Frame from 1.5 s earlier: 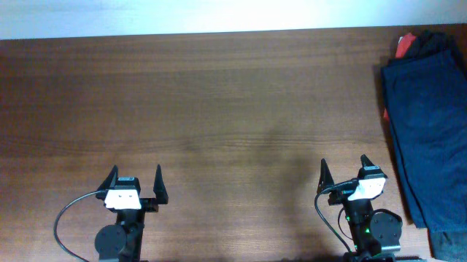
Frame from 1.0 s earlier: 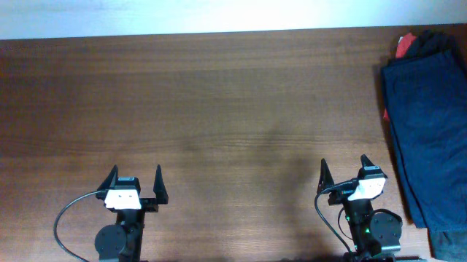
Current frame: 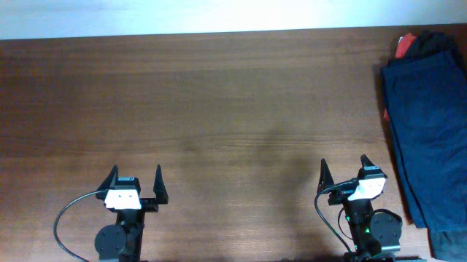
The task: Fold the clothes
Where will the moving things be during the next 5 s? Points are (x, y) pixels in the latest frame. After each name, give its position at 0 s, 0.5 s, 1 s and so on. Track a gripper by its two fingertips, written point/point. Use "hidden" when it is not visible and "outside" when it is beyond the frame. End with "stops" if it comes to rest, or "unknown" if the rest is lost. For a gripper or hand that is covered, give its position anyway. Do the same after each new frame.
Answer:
navy blue shorts: (432, 138) (432, 138) (432, 138) (432, 138) (432, 138) (432, 138) (432, 138) (434, 137) (406, 135) (317, 131) (269, 132)
robot's right gripper: (324, 160)/(362, 156) (324, 160)/(362, 156) (324, 160)/(362, 156) (308, 168)/(335, 153) (378, 71)/(425, 84) (376, 70)/(414, 68) (381, 87)/(411, 86) (394, 89)/(394, 89) (412, 70)/(412, 70) (304, 58)/(304, 58) (184, 108)/(213, 90)

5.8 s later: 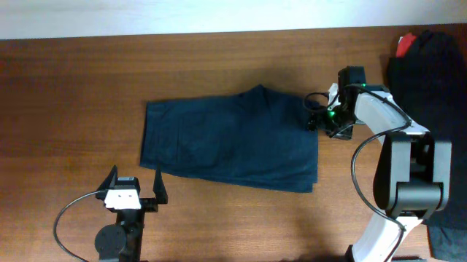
navy blue shorts: (237, 140) (237, 138) (238, 136) (239, 135) (239, 135) (239, 135) (239, 135) (239, 135) (225, 134) (210, 132) (202, 132)
robot's left gripper: (116, 168)/(156, 166) (116, 168)/(156, 166) (116, 168)/(156, 166) (116, 167)/(156, 166) (117, 167)/(157, 166) (121, 143)/(165, 153) (105, 103)/(142, 101) (127, 134)/(153, 126) (153, 138)/(168, 132) (126, 146)/(126, 146) (161, 93)/(161, 93)
robot's right gripper: (307, 128)/(329, 134) (299, 123)/(317, 126) (316, 109)/(316, 109) (318, 88)/(351, 92) (412, 90)/(447, 107) stops

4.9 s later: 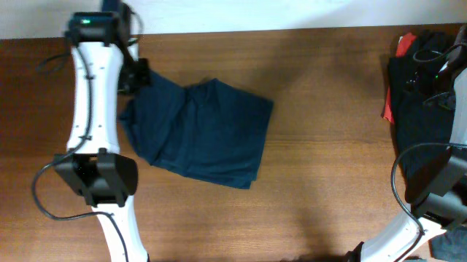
navy blue shorts: (198, 131) (214, 136) (230, 142) (237, 145) (238, 146) (239, 146) (240, 146) (240, 147) (228, 141) (200, 125) (177, 113)
robot's left gripper: (141, 93)/(141, 93) (242, 118)/(242, 118) (262, 143)/(262, 143) (245, 151)/(245, 151) (255, 171)/(255, 171) (273, 125)/(273, 125) (280, 107)/(280, 107) (208, 97)/(208, 97) (219, 144)/(219, 144) (164, 108)/(164, 108) (137, 115)/(137, 115)

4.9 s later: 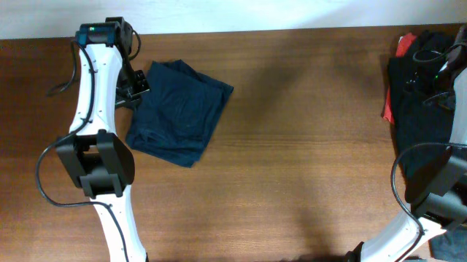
navy blue shorts: (178, 113) (175, 116) (171, 119) (169, 111) (123, 112) (73, 101) (88, 71) (63, 79) (68, 79) (68, 70) (70, 66)
robot's left gripper: (136, 109)/(136, 109) (146, 143)/(146, 143) (95, 118)/(128, 106) (136, 117)/(148, 116) (93, 108)/(93, 108) (61, 130)/(61, 120) (90, 105)/(90, 105) (68, 105)/(69, 105) (72, 108)/(72, 107) (76, 96)/(81, 90) (55, 96)/(60, 87)

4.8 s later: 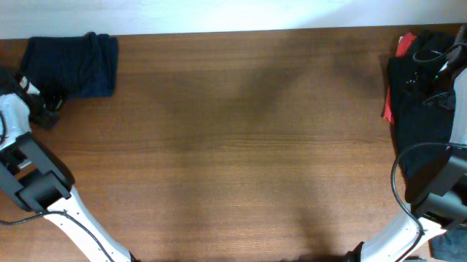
robot's left gripper: (61, 115)/(76, 90) (43, 96)/(44, 95) (46, 95)/(46, 95) (97, 72)/(97, 72) (88, 77)/(99, 67) (98, 95)/(126, 80) (119, 92)/(165, 88) (147, 84)/(189, 90) (127, 158)/(167, 165) (111, 167)/(152, 167) (108, 168)/(149, 167)

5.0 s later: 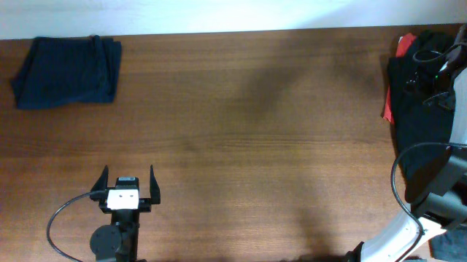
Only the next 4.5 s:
robot's right gripper: (412, 90)/(448, 108) (412, 90)/(448, 108) (418, 56)/(463, 75) (411, 63)/outside (373, 144)/(421, 146) (339, 153)/(378, 152) (336, 151)/(374, 149) (333, 157)/(369, 158) stops

